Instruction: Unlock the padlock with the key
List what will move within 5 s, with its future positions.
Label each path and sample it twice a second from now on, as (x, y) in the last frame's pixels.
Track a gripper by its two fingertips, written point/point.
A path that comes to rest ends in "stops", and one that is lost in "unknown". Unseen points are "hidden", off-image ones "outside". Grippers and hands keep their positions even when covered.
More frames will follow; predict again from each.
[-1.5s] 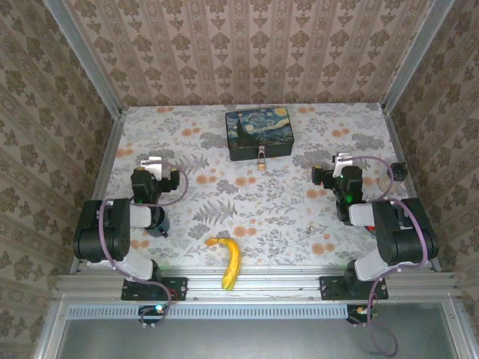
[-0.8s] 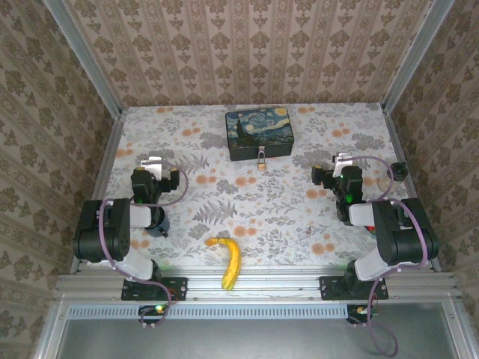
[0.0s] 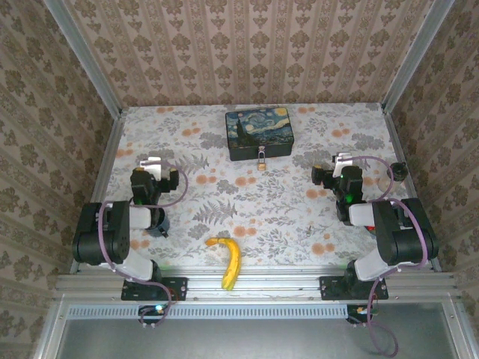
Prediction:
robot's left gripper: (146, 167)/(172, 168) (131, 164)/(159, 161) (135, 170)/(162, 163) (153, 171)/(177, 165) (159, 168)/(183, 163) (162, 169)/(186, 163) (166, 171)/(189, 165) stops
robot's right gripper: (319, 166)/(344, 165) (327, 159)/(354, 161) (331, 176)/(355, 184) (315, 212)/(333, 218) (312, 223)/(325, 228) (307, 226)/(317, 230) (307, 231)/(314, 233) (312, 233)/(317, 235) (307, 230)/(312, 232) (308, 231)/(311, 233) (308, 229)/(309, 229)

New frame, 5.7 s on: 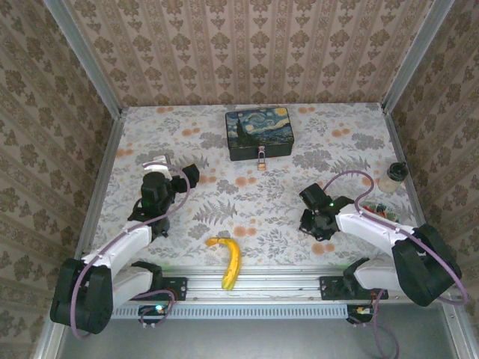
robot's left gripper: (169, 170)/(192, 165) (168, 169)/(191, 164) (164, 162)/(190, 159) (175, 160)/(199, 163) (204, 160)/(216, 168) (228, 172)/(231, 178) (236, 181)/(237, 185) (239, 183)/(239, 185) (239, 184)/(239, 184) (236, 180)/(239, 185) (235, 181)/(236, 184)
robot's right gripper: (307, 230)/(309, 231) (304, 225)/(305, 225) (275, 197)/(276, 197) (249, 190)/(249, 189) (243, 189)/(243, 189) (239, 190)/(239, 189) stops

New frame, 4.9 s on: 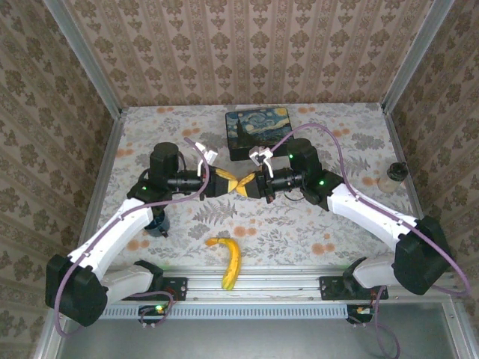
small silver key: (237, 184) (236, 184) (235, 182) (233, 178) (222, 171) (215, 166) hidden hidden hidden (237, 174) (236, 183)
robot's left gripper: (236, 180)/(237, 183) (236, 181)/(237, 184) (237, 182)/(237, 182) (232, 174)/(232, 174) (214, 160)/(214, 160) (212, 160)/(212, 160) (212, 164)/(213, 164) (211, 164)/(211, 164) (208, 164)/(214, 159) (205, 161)/(210, 159) (222, 165)/(226, 169)
robot's right gripper: (237, 189)/(237, 189) (237, 189)/(237, 188) (236, 189)/(236, 189) (235, 182)/(237, 179) (232, 178)/(238, 173) (213, 178)/(222, 170) (209, 173)/(218, 164) (211, 168)/(212, 167) (225, 171)/(225, 171) (238, 176)/(238, 175) (236, 189)/(236, 189)

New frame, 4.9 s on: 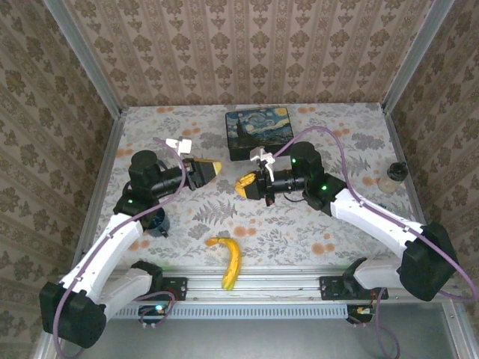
small silver key: (237, 182) (234, 185) (234, 185) (235, 184) (235, 184) (236, 183) (235, 181) (233, 178) (234, 175) (231, 170) (228, 165)
robot's left gripper: (216, 163)/(221, 165) (233, 174)/(234, 181) (236, 178)/(237, 184) (239, 179)/(239, 182) (239, 177)/(240, 180) (240, 177)/(240, 179) (239, 176)/(239, 176) (236, 174)/(236, 174) (233, 171)/(233, 171) (229, 167)/(229, 167) (223, 161)/(223, 161)
robot's right gripper: (237, 188)/(237, 188) (234, 190)/(234, 189) (234, 190)/(234, 189) (235, 190)/(235, 189) (235, 189)/(235, 188) (235, 188)/(235, 188) (234, 186)/(234, 185) (231, 184)/(233, 180) (232, 183)/(236, 177) (234, 181)/(242, 173) (239, 177)/(248, 170)

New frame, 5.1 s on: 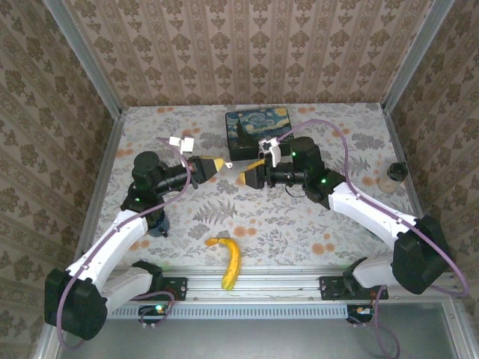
robot's right gripper: (241, 175)/(248, 169) (237, 162)/(241, 158) (229, 163)/(232, 159) (227, 165)/(229, 162) (229, 166)/(231, 164) stops

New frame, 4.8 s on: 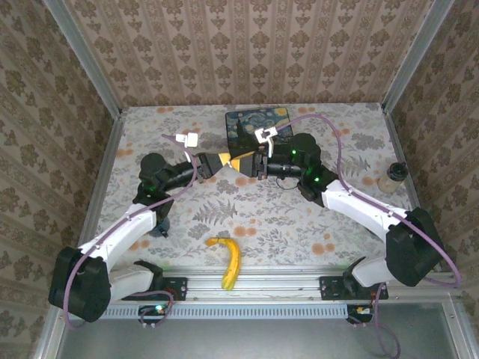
small silver key: (230, 160) (228, 159) (228, 158) (228, 158) (228, 158) (228, 158) (227, 158) (226, 159) (272, 171) (289, 178) (305, 185)
robot's left gripper: (229, 155)/(229, 155) (227, 152)/(227, 152) (227, 151)/(227, 151) (227, 151)/(227, 151) (227, 151)/(227, 151) (226, 151)/(226, 151) (226, 150)/(226, 150) (220, 150)/(224, 148) (212, 151)/(234, 149) (238, 160)/(260, 160) (248, 162)/(263, 164)
robot's right gripper: (232, 163)/(234, 162) (231, 163)/(233, 161) (229, 163)/(231, 162) (229, 163)/(231, 162) (228, 161)/(231, 160) (229, 162)/(231, 161) (229, 161)/(229, 160) (231, 161)/(231, 161) (276, 171)/(276, 171) (302, 185)/(303, 185) (308, 187)/(308, 187)

